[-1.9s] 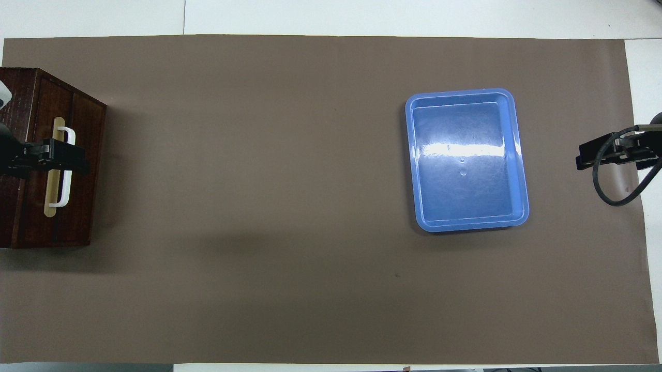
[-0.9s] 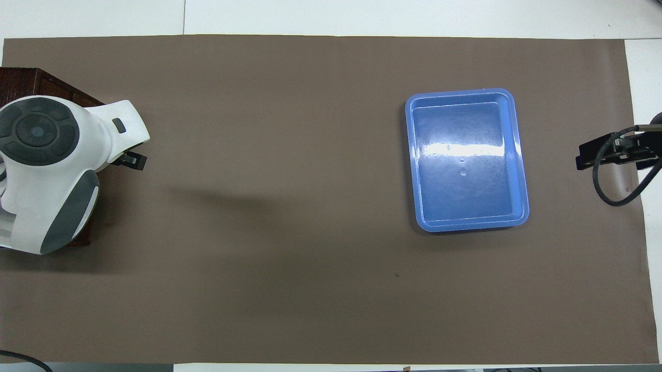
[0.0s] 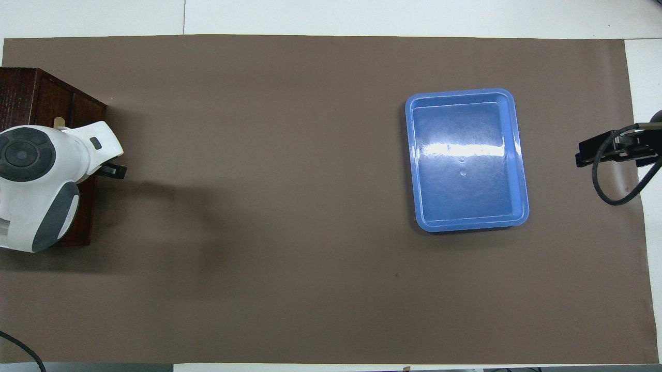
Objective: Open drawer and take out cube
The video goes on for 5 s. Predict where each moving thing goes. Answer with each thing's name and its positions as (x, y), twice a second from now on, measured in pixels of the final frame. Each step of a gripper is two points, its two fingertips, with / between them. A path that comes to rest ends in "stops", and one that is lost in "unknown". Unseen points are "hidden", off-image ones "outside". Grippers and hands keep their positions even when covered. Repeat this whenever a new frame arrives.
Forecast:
wooden drawer with white handle: (19, 163) (39, 163) (80, 165) (81, 165) (81, 165) (81, 165) (81, 165) (82, 164) (83, 163) hidden (83, 163)
yellow cube: hidden hidden (100, 162) (100, 162) (100, 162) (100, 162) (100, 162) (100, 153) (126, 146) (263, 153) (333, 171)
left gripper: (125, 172)/(116, 172) (161, 169)/(151, 169) (203, 173)/(192, 172) (150, 148)/(122, 163) (95, 122)/(52, 155) (95, 130)/(85, 177) (98, 137)/(96, 183) (97, 135)/(94, 171) (126, 129)/(118, 163) (269, 135)/(251, 168) (341, 155)/(320, 184)
right gripper: (579, 151)/(576, 161) (578, 151)/(575, 162) (577, 152)/(574, 163) (577, 152)/(574, 163) (577, 153)/(574, 163) (577, 153)/(574, 163) (576, 153)/(573, 164) (575, 156)/(572, 167) (568, 156)/(564, 170) (513, 163)/(554, 197) (458, 153)/(482, 198)

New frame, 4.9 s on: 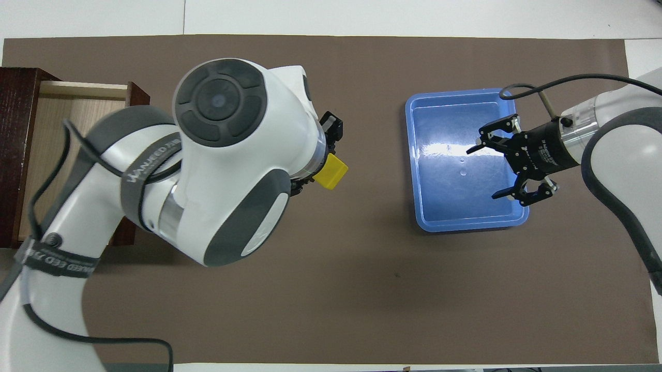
yellow cube: (329, 170) (345, 171) (343, 164) hidden hidden hidden hidden hidden hidden hidden (378, 173)
left gripper: (337, 155)/(317, 184) (353, 156)/(333, 185) (347, 148)/(340, 181) (353, 156)/(345, 186) (360, 164)/(349, 192) (366, 170)/(353, 196) (366, 170)/(353, 196) (366, 171)/(353, 197) (368, 171)/(353, 199) (358, 164)/(339, 201) (289, 146)/(280, 185)
right gripper: (468, 152)/(492, 197) (426, 155)/(445, 202) (417, 158)/(433, 206) (398, 162)/(411, 209) (378, 165)/(389, 212) (362, 169)/(370, 215) (361, 169)/(369, 214) (360, 168)/(368, 210) (356, 168)/(363, 199) (355, 168)/(363, 199) (376, 157)/(380, 189)

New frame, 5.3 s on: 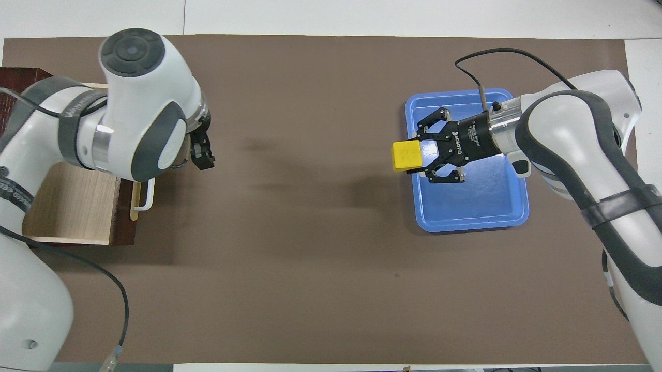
wooden drawer with white handle: (83, 163) (74, 162) (51, 161) (19, 162) stops
yellow cube: (408, 155) (431, 156) (441, 167) (439, 182) (439, 188) stops
left gripper: (208, 121)/(212, 163) (153, 111)/(155, 155) (112, 107)/(107, 153) (71, 99)/(63, 147) (74, 107)/(53, 150) (67, 145)/(51, 167) (65, 174)/(57, 171) (60, 185)/(43, 163) stops
right gripper: (410, 139)/(408, 173) (431, 142)/(432, 172) (438, 154)/(441, 182) (437, 170)/(440, 196) (436, 174)/(442, 205) (443, 163)/(455, 203) (467, 147)/(489, 187) (509, 141)/(535, 169) (556, 152)/(552, 164) (585, 168)/(582, 177) (584, 165)/(580, 175)

